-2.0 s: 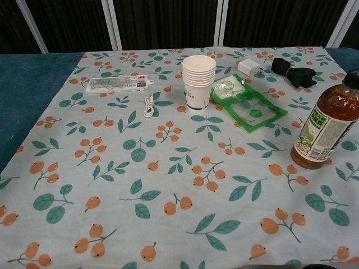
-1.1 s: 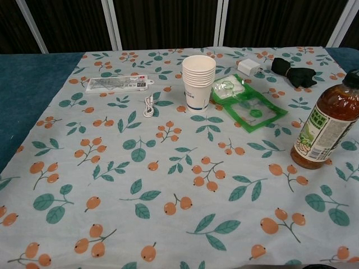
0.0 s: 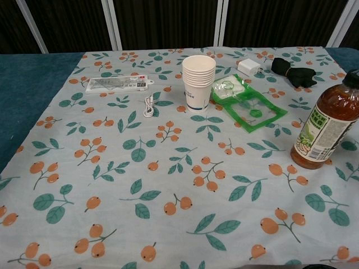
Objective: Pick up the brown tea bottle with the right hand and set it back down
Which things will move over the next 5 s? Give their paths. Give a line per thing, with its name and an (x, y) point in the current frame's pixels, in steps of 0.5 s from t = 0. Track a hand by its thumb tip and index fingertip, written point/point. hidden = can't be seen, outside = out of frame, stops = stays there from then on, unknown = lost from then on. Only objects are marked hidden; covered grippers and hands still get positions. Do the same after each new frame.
brown tea bottle: (326, 123) (326, 123) (326, 123) (326, 123) (324, 121) (330, 82) (339, 29) (341, 2) hidden hidden (332, 8)
black five-fingered robot hand: outside outside (334, 127)/(330, 75) (318, 127)/(315, 78) (305, 125)/(297, 99) (309, 88)/(303, 71) (317, 48)/(318, 29) (320, 11)/(317, 1) outside outside outside

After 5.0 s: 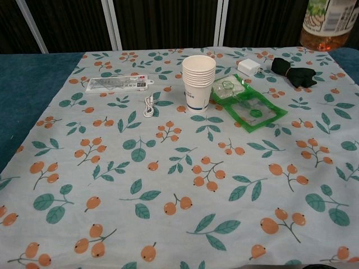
brown tea bottle: (332, 8) hidden hidden hidden (329, 24) (299, 60) (291, 80) (293, 97) (293, 109) (298, 110) (298, 110)
black five-fingered robot hand: outside outside outside outside outside (276, 60)/(273, 57) (269, 82)/(269, 70) (271, 99)/(268, 86) (275, 108)/(271, 81) (309, 101)/(308, 59) (347, 99)/(342, 61)

